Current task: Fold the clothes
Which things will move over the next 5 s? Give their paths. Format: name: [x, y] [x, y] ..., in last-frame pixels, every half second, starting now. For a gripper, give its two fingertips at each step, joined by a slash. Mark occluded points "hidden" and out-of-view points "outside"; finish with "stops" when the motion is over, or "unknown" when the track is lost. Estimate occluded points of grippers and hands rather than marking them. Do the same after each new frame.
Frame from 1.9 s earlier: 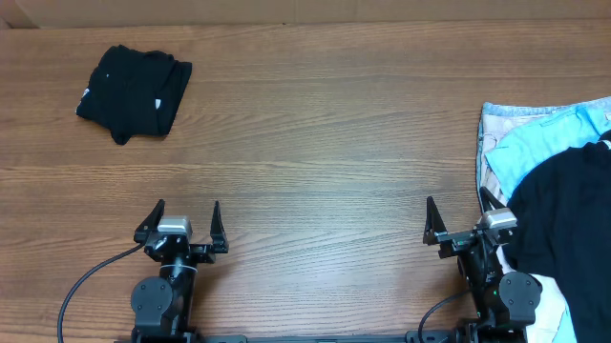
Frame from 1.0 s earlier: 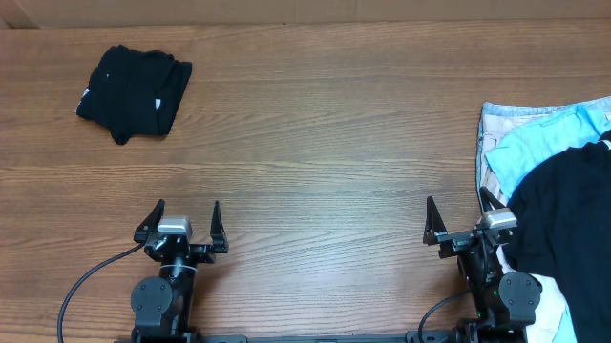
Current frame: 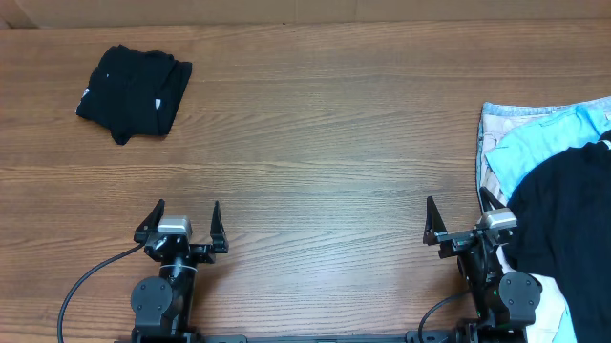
black t-shirt: [580, 227] [580, 227] [580, 227] [580, 227] [580, 227] [580, 227] [580, 227] [580, 227] [580, 227] [581, 225] [590, 205]
robot's left gripper: [163, 202]/[215, 203] [163, 202]/[215, 203] [163, 202]/[215, 203] [161, 202]/[213, 203] [161, 193]/[215, 197] [149, 178]/[209, 185] [191, 122]/[241, 130] [203, 115]/[249, 131] stops
robot's right gripper: [427, 202]/[477, 190] [427, 202]/[477, 190] [427, 202]/[477, 190] [427, 202]/[477, 190] [426, 202]/[476, 189] [432, 198]/[483, 185] [430, 156]/[477, 157] [452, 133]/[494, 153] [520, 186]/[546, 213] [514, 208]/[518, 212] [563, 158]/[563, 158]

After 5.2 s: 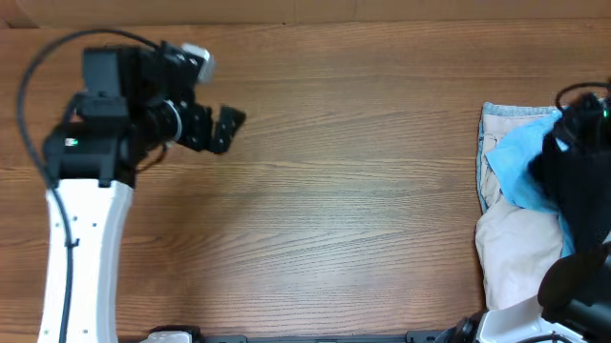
black t-shirt: [594, 195] [457, 172] [393, 196] [393, 196] [393, 196] [393, 196] [393, 196] [350, 187] [277, 172] stops
robot's left gripper: [192, 96]/[241, 115] [16, 19]/[100, 18] [55, 32]/[131, 35] [218, 70]/[261, 73] [285, 120]/[309, 124] [292, 124]/[302, 126] [296, 126]/[317, 132] [265, 128]/[265, 128] [161, 124]/[176, 119] [238, 83]/[238, 83] [262, 97]/[262, 97]
robot's right gripper: [546, 130]/[546, 131] [252, 142]/[262, 133] [263, 143]/[304, 115] [386, 91]/[435, 95] [398, 105]/[448, 114] [400, 108]/[453, 117] [401, 108]/[454, 117] [404, 115]/[458, 124] stops

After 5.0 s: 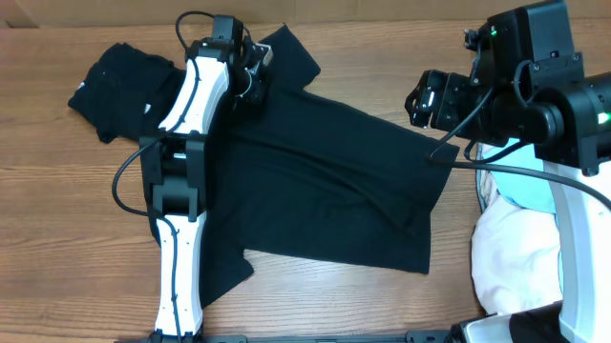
black t-shirt: [277, 172] [274, 169] [273, 169] [273, 168] [274, 168] [307, 160] stops
robot's left gripper: [262, 97]/[262, 97] [229, 86]/[231, 86] [215, 46]/[229, 46] [189, 6]/[213, 9] [141, 11]/[169, 15] [109, 31]/[164, 36] [29, 52]/[109, 35] [59, 118]/[115, 92] [116, 168]/[159, 149] [153, 185]/[173, 178] [168, 202]/[181, 198]
robot's right gripper: [407, 114]/[456, 124] [403, 110]/[417, 113] [416, 119]/[425, 124] [418, 130]/[441, 140] [420, 118]/[420, 118] [465, 66]/[476, 79] [487, 54]/[501, 68] [469, 123]/[487, 141] [436, 163]/[461, 178] [434, 170]/[463, 185] [434, 171]/[463, 186]

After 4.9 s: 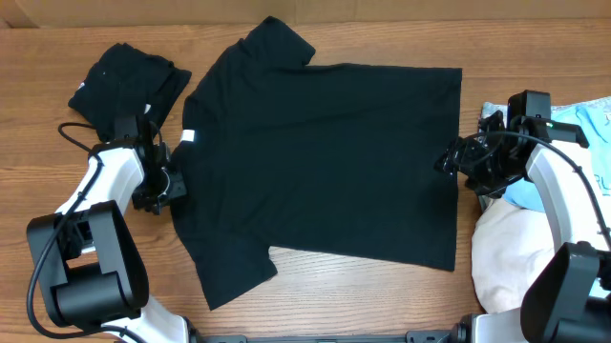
black t-shirt: [307, 160] [307, 160] [305, 162] [303, 163] [302, 163] [302, 164] [302, 165] [297, 144] [285, 111] [280, 119] [255, 160]
robot's left gripper: [166, 203]/[182, 198] [174, 197]/[174, 197] [166, 202]/[166, 202] [165, 202]/[165, 202] [165, 201]/[165, 201] [165, 201]/[165, 201] [165, 201]/[165, 201] [144, 157]/[145, 157] [101, 79]/[102, 78] outside outside
robot's right gripper: [434, 171]/[463, 186] [436, 172]/[467, 187] [444, 181]/[475, 195] [437, 200]/[462, 212] [433, 211]/[454, 222] [434, 203]/[449, 211] [439, 217]/[439, 217] [459, 172]/[460, 172] [496, 115]/[496, 115] [542, 113]/[542, 113] [549, 133]/[549, 133]

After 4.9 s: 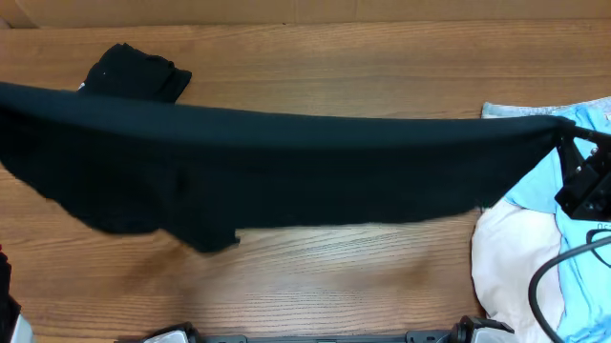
black t-shirt: [253, 167] [263, 133] [267, 134] [277, 149] [263, 114] [267, 152] [295, 150] [313, 148] [316, 146] stops
robot's left gripper: outside outside outside outside outside outside [96, 21]/[96, 21] [203, 62]/[219, 62] [166, 78]/[209, 75] [190, 124]/[222, 119] [228, 177]/[233, 177]
robot's right gripper: [553, 137]/[553, 137] [534, 121]/[534, 121] [532, 133]/[533, 133] [531, 122]/[532, 122] [522, 117]/[522, 117] [533, 160]/[533, 160] [483, 100]/[484, 100] [450, 95]/[451, 96] [440, 98]/[467, 109] [430, 126]/[463, 137] [433, 159]/[462, 170]

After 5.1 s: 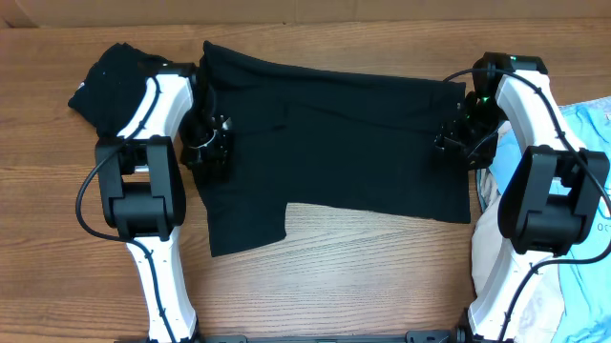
black t-shirt: [318, 144] [317, 144] [317, 144] [317, 144] [307, 153] [296, 163] [277, 177] stops
robot's left gripper: [226, 177]/[226, 177] [194, 189]/[195, 189] [183, 157]/[190, 155] [188, 161]/[210, 156] [217, 190]/[217, 190] [175, 222]/[175, 222] [154, 223]/[160, 219] [143, 209]/[155, 201] stops
robot's right gripper: [433, 161]/[461, 172] [429, 167]/[457, 177] [428, 174]/[456, 185] [413, 149]/[452, 158] [429, 171]/[455, 187] [433, 190]/[451, 201] [410, 165]/[427, 174] [405, 163]/[421, 171] [410, 140]/[434, 149] [408, 139]/[431, 146] [407, 141]/[423, 146]

